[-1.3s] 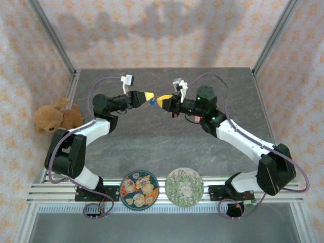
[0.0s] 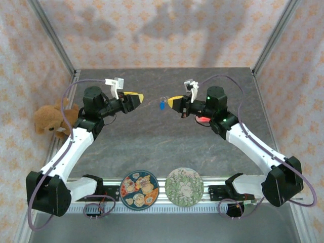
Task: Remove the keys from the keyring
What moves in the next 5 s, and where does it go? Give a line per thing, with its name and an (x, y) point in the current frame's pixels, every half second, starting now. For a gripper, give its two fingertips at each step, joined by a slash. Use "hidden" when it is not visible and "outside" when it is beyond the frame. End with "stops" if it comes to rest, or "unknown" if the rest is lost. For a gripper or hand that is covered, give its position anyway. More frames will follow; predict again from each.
blue key tag: (162, 105) (160, 109) (157, 113) (155, 116) (155, 116) (155, 114) stops
silver key with ring: (167, 100) (165, 104) (162, 107) stops
robot's left gripper: (138, 94)/(143, 96) (140, 100)/(146, 104) (150, 106)/(154, 110) (152, 107)/(155, 111) (154, 109)/(156, 110) (155, 109)/(155, 109) (150, 104)/(150, 104) (149, 102)/(151, 104) (154, 104)/(157, 107) (156, 107)/(156, 107) (155, 104)/(155, 104)
robot's right gripper: (169, 101)/(169, 101) (165, 103)/(165, 103) (162, 108)/(163, 108) (162, 110)/(162, 110) (161, 111)/(161, 111) (161, 111)/(161, 111) stops

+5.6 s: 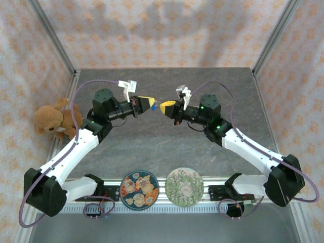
blue key tag: (153, 107) (158, 111) (156, 115) (156, 116) (158, 113) (160, 115) (162, 117) (163, 118) (162, 117) (162, 117) (161, 114)
silver key with ring: (159, 105) (162, 106) (160, 110) (160, 110) (163, 109) (164, 113) (166, 115) stops
robot's left gripper: (154, 99)/(154, 99) (148, 98)/(151, 100) (154, 103)/(157, 106) (156, 107)/(157, 110) (158, 106)/(158, 106) (159, 104)/(159, 104) (153, 98)/(153, 98) (156, 102)/(158, 103) (160, 109)/(163, 113) (162, 111)/(162, 111) (159, 102)/(159, 102)
robot's right gripper: (161, 106)/(161, 106) (165, 107)/(165, 107) (163, 111)/(163, 111) (163, 111)/(163, 111) (163, 109)/(163, 109) (164, 113)/(164, 113) (170, 119)/(170, 119) (169, 119)/(169, 118) (167, 116)/(167, 116) (167, 115)/(167, 115) (167, 120)/(167, 120)

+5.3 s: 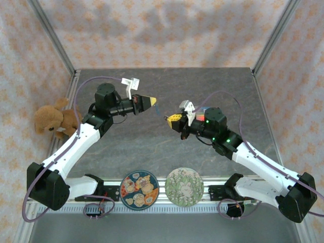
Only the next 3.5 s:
blue key tag: (157, 109) (140, 113) (135, 119) (133, 122) stops
silver key with ring: (168, 118) (173, 114) (174, 118) (174, 120) (170, 119) stops
robot's left gripper: (155, 99)/(155, 99) (140, 108)/(140, 108) (130, 116)/(133, 115) (116, 111)/(131, 107) (114, 117)/(130, 112) (114, 116)/(130, 111) (95, 107)/(115, 104) (93, 117)/(111, 115)
robot's right gripper: (169, 119)/(169, 119) (173, 115)/(173, 115) (173, 118)/(173, 118) (174, 117)/(174, 117) (169, 115)/(169, 115) (169, 112)/(183, 114) (201, 99)/(219, 102) (219, 113)/(237, 117)

